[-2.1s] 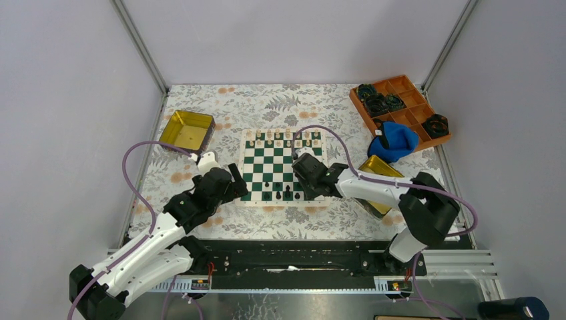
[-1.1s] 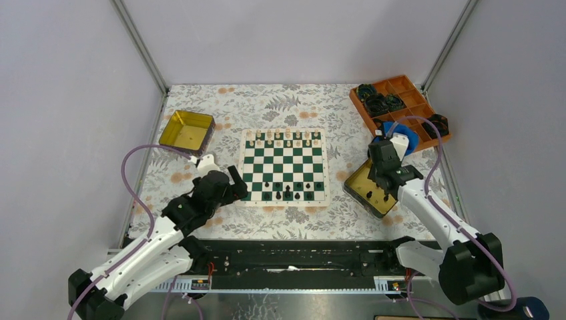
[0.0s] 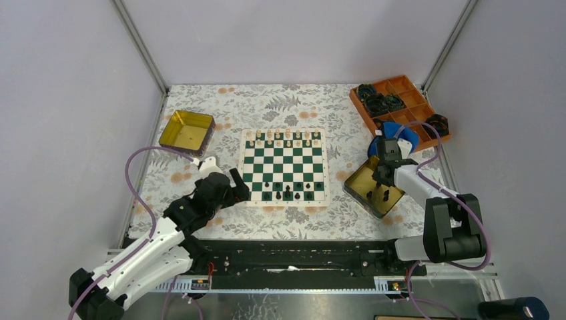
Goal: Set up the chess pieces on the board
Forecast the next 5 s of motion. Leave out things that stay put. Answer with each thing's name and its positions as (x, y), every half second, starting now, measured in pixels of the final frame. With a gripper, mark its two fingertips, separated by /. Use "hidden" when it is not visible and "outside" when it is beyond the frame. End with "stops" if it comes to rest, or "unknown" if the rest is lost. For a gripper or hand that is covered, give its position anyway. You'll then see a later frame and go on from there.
black chess piece: (378, 185) (377, 184) hidden hidden hidden hidden hidden hidden (272, 169) hidden hidden
robot's left gripper: (224, 194)/(247, 187) (225, 194)/(247, 187) (225, 194)/(247, 187) (221, 193)/(243, 184) (218, 195)/(241, 185) (218, 195)/(241, 185) (218, 196)/(241, 186) (218, 196)/(241, 186) (221, 192)/(244, 183) (238, 179)/(262, 173) (254, 170)/(274, 166)
robot's right gripper: (381, 179)/(383, 180) (382, 178)/(382, 178) (364, 161)/(364, 161) (306, 160)/(306, 160) (278, 164)/(278, 164) (274, 166)/(274, 166) (271, 167)/(272, 167) (271, 171)/(275, 168) (275, 157)/(283, 152) (298, 154)/(315, 148) (304, 159)/(319, 154)

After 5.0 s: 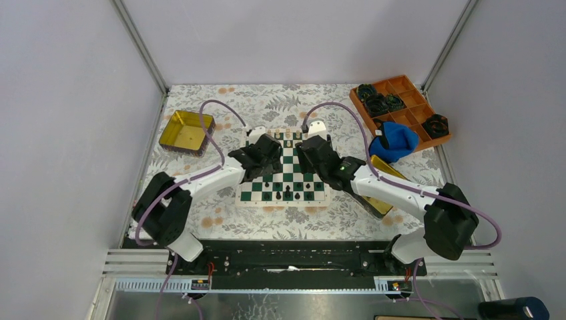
robot's left gripper: (256, 169)/(275, 166) (265, 167)/(280, 164) (270, 166)/(278, 164) (271, 166)/(274, 166) (272, 166)/(272, 166) (261, 164)/(261, 164) (246, 183)/(247, 183) (253, 191)/(253, 191) stops

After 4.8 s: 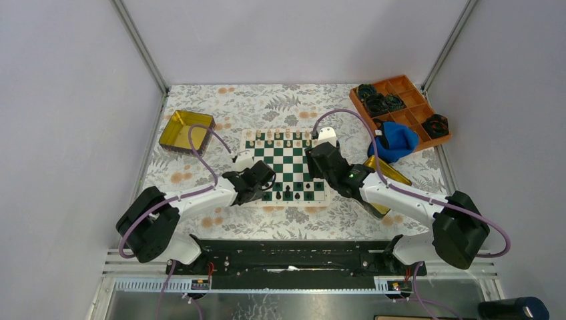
robot's left gripper: (254, 192)/(255, 192) (253, 193)/(256, 192) (251, 193)/(257, 191) (243, 184)/(255, 179) (241, 177)/(256, 173) (236, 177)/(248, 173) (234, 176)/(247, 171) (234, 176)/(247, 171) (234, 176)/(247, 171) (233, 176)/(246, 171) (224, 168)/(238, 162)
robot's right gripper: (312, 164)/(327, 160) (313, 164)/(327, 160) (313, 164)/(327, 160) (322, 159)/(339, 157) (347, 152)/(362, 155) (372, 156)/(385, 162) (383, 166)/(394, 173) (380, 172)/(388, 178) (382, 175)/(385, 176) (383, 174)/(384, 175) (378, 165)/(379, 166)

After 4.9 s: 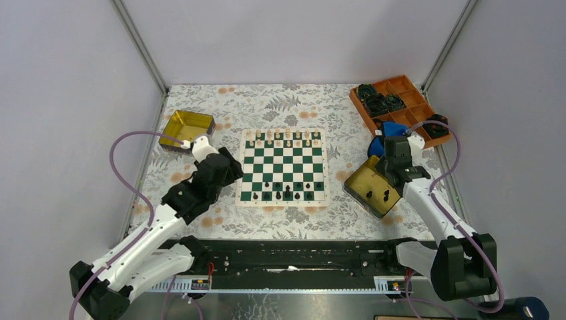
robot's left gripper: (225, 169)/(239, 163) (220, 172)/(234, 166) (218, 175)/(232, 168) (217, 178)/(232, 171) stops
robot's right gripper: (381, 165)/(382, 166) (354, 166)/(355, 167) (332, 183)/(333, 183) (323, 190)/(324, 189) (319, 190)/(321, 190) stops

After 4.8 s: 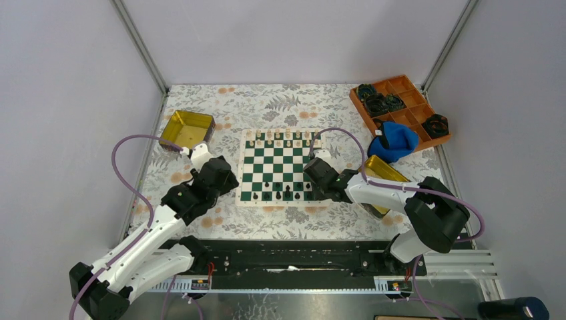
robot's left gripper: (219, 181)/(233, 175) (215, 183)/(237, 173) (236, 168)/(260, 164) (307, 156)/(330, 166) (340, 169)/(357, 185) (365, 173)/(379, 192) (365, 180)/(377, 197) (364, 178)/(375, 193) (360, 178)/(370, 190) (363, 182)/(371, 192) (363, 186)/(369, 193)
robot's right gripper: (317, 193)/(322, 192) (317, 189)/(323, 187) (332, 163)/(346, 163) (398, 142)/(412, 153) (423, 144)/(433, 159) (426, 144)/(436, 159) stops

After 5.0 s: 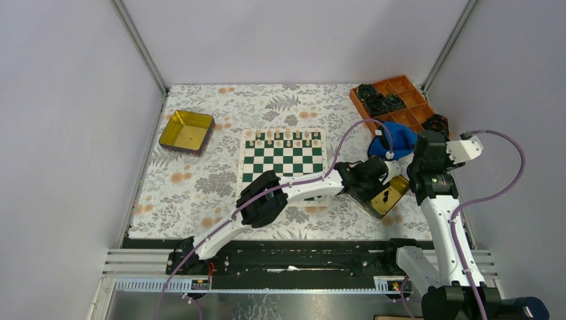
robot's left gripper: (363, 186)/(369, 193) (367, 187)/(370, 191) (368, 188)/(369, 190) (368, 188)/(369, 189) (366, 182)/(367, 183) (344, 161)/(345, 162) (284, 172)/(285, 173) (251, 179)/(253, 179) (241, 182)/(242, 182) (240, 187)/(241, 186) (244, 188)/(245, 187)
robot's right gripper: (429, 144)/(438, 158) (429, 143)/(438, 158) (429, 144)/(438, 158) (429, 144)/(438, 158) (428, 143)/(437, 157) (424, 145)/(433, 158) (416, 147)/(424, 160) (408, 147)/(417, 158) stops

